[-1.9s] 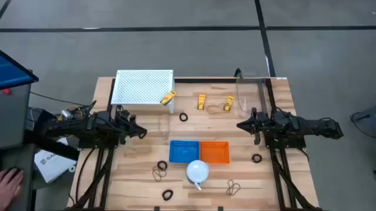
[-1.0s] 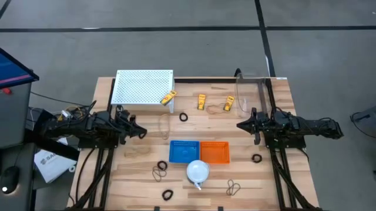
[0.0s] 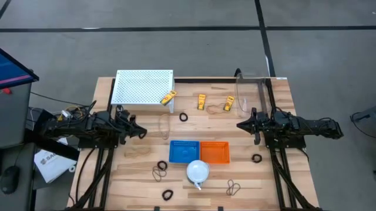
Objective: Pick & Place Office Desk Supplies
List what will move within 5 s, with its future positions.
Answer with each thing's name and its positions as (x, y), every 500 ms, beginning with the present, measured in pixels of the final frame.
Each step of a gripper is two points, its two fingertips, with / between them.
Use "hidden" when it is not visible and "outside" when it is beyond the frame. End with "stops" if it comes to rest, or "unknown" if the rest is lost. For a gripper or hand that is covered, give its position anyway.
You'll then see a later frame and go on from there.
robot's left gripper: (147, 131)/(147, 132) (147, 131)/(147, 132) (147, 131)/(147, 132) (147, 131)/(147, 132) (147, 131)/(147, 132) (147, 131)/(147, 132) (147, 131)/(147, 132) (147, 131)/(147, 132) (147, 130)/(147, 130) (136, 99)/(136, 99) (138, 108)/(138, 108)
robot's right gripper: (237, 125)/(237, 125) (237, 125)/(237, 125) (237, 125)/(237, 125) (237, 125)/(237, 125) (237, 125)/(237, 125) (237, 125)/(237, 125) (237, 125)/(237, 125) (237, 125)/(237, 125) (244, 110)/(244, 109) (266, 97)/(265, 96) (261, 95)/(260, 94)

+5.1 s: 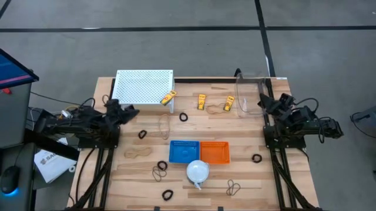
yellow glue tube: (169, 97) (169, 97) (169, 97) (169, 97) (169, 97) (169, 97) (169, 97) (170, 98) (179, 102) (199, 97) (200, 93)
robot's left gripper: (141, 112)/(140, 112) (157, 137)/(157, 137) (161, 122)/(162, 118) (165, 114)/(165, 110) (165, 107)/(166, 103) (166, 105)/(166, 101) (167, 104)/(167, 101) (167, 103)/(167, 103) (176, 110)/(176, 109) (193, 103)/(193, 103) (195, 100)/(195, 100)
robot's right gripper: (262, 94)/(261, 94) (270, 91)/(268, 90) (272, 90)/(269, 89) (274, 90)/(267, 88) (274, 90)/(267, 88) (274, 91)/(267, 88) (274, 91)/(267, 88) (272, 91)/(266, 88) (273, 91)/(265, 88) (242, 91)/(238, 87) (215, 92)/(216, 88)

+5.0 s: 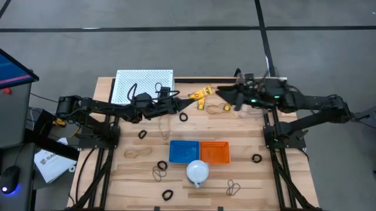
robot's left gripper: (195, 100)/(195, 100) (193, 100)/(193, 101) (190, 99)/(190, 100) (190, 100)/(190, 100) (190, 100)/(190, 100) (191, 115)/(190, 116) (177, 117)/(176, 119) (175, 109)/(175, 110) (176, 106)/(176, 108) stops
robot's right gripper: (215, 92)/(216, 88) (206, 92)/(208, 90) (208, 92)/(210, 89) (199, 94)/(201, 91) (200, 93)/(200, 93) (204, 84)/(205, 84) (241, 89)/(242, 89) (254, 87)/(255, 87) (251, 87)/(253, 86) (252, 84)/(258, 82) (229, 83)/(236, 82)

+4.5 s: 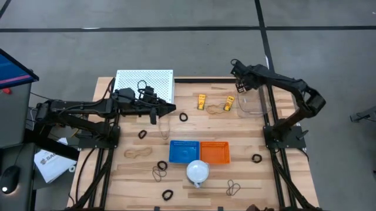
robot's left gripper: (176, 106)/(176, 108) (176, 106)/(176, 107) (176, 102)/(176, 103) (176, 100)/(176, 101) (171, 99)/(171, 100) (168, 98)/(168, 99) stops
robot's right gripper: (252, 84)/(258, 82) (229, 83)/(236, 82) (208, 98)/(214, 96) (188, 93)/(194, 92) (194, 101)/(201, 101) (196, 103)/(205, 102) (199, 104)/(207, 103) (198, 104)/(206, 104) (199, 104)/(206, 103) (201, 104)/(202, 104) (208, 90)/(209, 90)

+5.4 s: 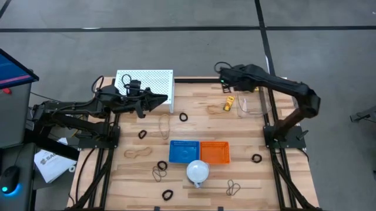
robot's right gripper: (240, 84)/(241, 83) (257, 98)/(259, 98) (250, 94)/(257, 93) (228, 90)/(237, 89) (207, 100)/(213, 100) (207, 107)/(212, 105) (220, 108)/(222, 103) (230, 96)/(230, 91) (234, 97)/(234, 91) (232, 103)/(232, 98) (228, 108)/(228, 103)

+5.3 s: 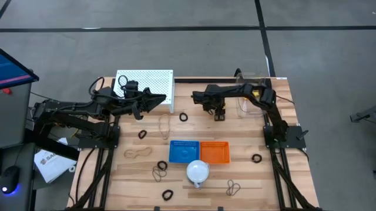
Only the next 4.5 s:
yellow glue tube: hidden hidden (214, 112) (214, 112) (214, 112) (214, 112) (213, 113) (215, 107) (236, 88) (254, 94)
tan rubber band: (217, 115) (215, 122) (215, 122) (215, 122) (215, 122) (215, 122) (214, 125) stops
robot's right gripper: (222, 111)/(222, 106) (209, 109)/(211, 104) (203, 101)/(209, 97) (206, 109)/(215, 105) (207, 108)/(216, 104) (208, 113)/(217, 110) (210, 113)/(216, 112) (212, 105)/(216, 104) (233, 85)/(237, 85) (251, 92)/(256, 91)

